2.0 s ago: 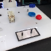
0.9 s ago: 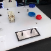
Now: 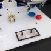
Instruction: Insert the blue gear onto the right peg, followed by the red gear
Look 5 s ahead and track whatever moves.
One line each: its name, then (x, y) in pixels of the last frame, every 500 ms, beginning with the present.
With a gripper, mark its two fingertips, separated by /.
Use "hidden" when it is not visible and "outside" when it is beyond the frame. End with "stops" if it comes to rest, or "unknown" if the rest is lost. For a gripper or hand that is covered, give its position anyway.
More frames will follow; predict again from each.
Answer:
blue gear: (32, 14) (32, 14) (32, 14) (32, 14) (32, 14) (33, 14) (34, 12) (35, 12) (37, 13) (36, 18) (35, 24)
gripper: (25, 12)/(37, 9) (25, 17)/(36, 15) (25, 18)/(35, 16) (24, 17)/(34, 15) (25, 17)/(33, 15) (26, 17)/(33, 15) (26, 14)/(34, 12) (26, 15)/(35, 13) (26, 17)/(36, 14) (25, 23)/(35, 21) (22, 32)/(33, 29)

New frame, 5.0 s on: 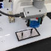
blue gear: (35, 24) (33, 28) (32, 28) (32, 27) (32, 27) (32, 27) (32, 28) (32, 28) (32, 28) (32, 28) (33, 28)
gripper: (22, 32)/(33, 29) (20, 36)/(32, 34) (20, 36)/(31, 34) (20, 35)/(31, 33) (20, 36)/(31, 33) (20, 35)/(31, 33) (20, 36)/(31, 33) (20, 35)/(31, 32) (20, 36)/(31, 33) (20, 36)/(31, 33) (21, 35)/(32, 32)

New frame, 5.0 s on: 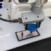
blue gear: (33, 28) (32, 29) (33, 28) (33, 28) (32, 29) (32, 30) (32, 32) (31, 32) stops
gripper: (21, 35)/(32, 32) (20, 37)/(31, 34) (21, 37)/(32, 34) (21, 37)/(32, 34) (21, 37)/(31, 34) (21, 38)/(31, 36) (21, 40)/(31, 38) (20, 39)/(34, 35) (19, 32)/(36, 28) (23, 24)/(37, 20) (28, 19)/(41, 16)

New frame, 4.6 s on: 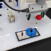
red gear: (39, 17) (39, 17) (39, 17) (39, 17) (39, 17) (39, 17) (40, 17) (41, 15) (41, 13) (39, 13) (36, 15)
gripper: (24, 23)/(38, 19) (29, 18)/(42, 15) (34, 17)/(46, 14) (34, 20)/(45, 17) (32, 20)/(43, 18) (30, 21)/(41, 18) (34, 20)/(39, 19) (35, 17)/(41, 16) (34, 16)/(40, 15) (31, 17)/(37, 16) (26, 20)/(33, 19)

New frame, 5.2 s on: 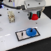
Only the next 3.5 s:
red gear: (35, 17) (34, 22) (35, 27) (34, 28) (33, 29) (32, 30) (32, 31) (32, 31)
gripper: (25, 22)/(32, 20) (24, 29)/(32, 27) (25, 34)/(32, 32) (24, 36)/(32, 34) (23, 34)/(31, 32) (22, 37)/(30, 35) (22, 39)/(30, 37) (23, 38)/(30, 36)

